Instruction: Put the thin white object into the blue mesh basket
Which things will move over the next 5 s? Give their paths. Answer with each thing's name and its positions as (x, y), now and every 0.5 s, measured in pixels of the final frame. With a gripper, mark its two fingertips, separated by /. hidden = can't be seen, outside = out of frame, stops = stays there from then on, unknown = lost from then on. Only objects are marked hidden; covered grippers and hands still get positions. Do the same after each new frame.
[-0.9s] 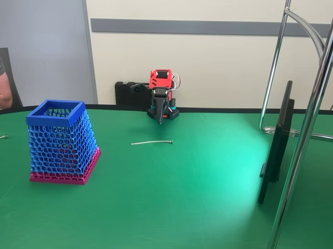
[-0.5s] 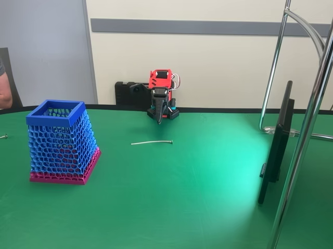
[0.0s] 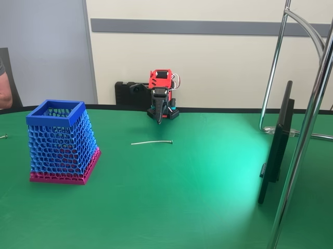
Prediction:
thin white stick with round head: (152, 142) (152, 142) (152, 142) (152, 142) (152, 142) (152, 142) (152, 142) (152, 142) (152, 142) (153, 139) (132, 118)
black robot gripper: (159, 123)/(159, 122) (159, 126)/(159, 125) (160, 128)/(160, 126) (162, 130)/(162, 128) (165, 132)/(165, 130) (165, 140)/(165, 136) (168, 142)/(167, 139) (170, 144)/(169, 141) (169, 142)/(169, 140) (171, 138)/(171, 136) (156, 117)/(156, 120)

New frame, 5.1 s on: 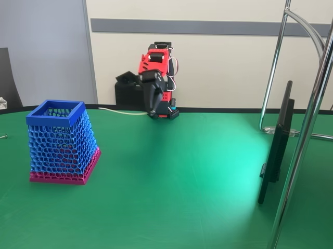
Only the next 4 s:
thin white stick with round head: (127, 113) (108, 107) (88, 102) (71, 97) (63, 97) (56, 118) hidden hidden hidden
black robot gripper: (152, 113)/(152, 116) (123, 102)/(124, 106) (95, 91)/(95, 97) (70, 83)/(71, 89) (62, 80)/(65, 86) (73, 83)/(78, 90) (108, 93)/(111, 100) (147, 112)/(148, 114) (159, 122)/(159, 121)

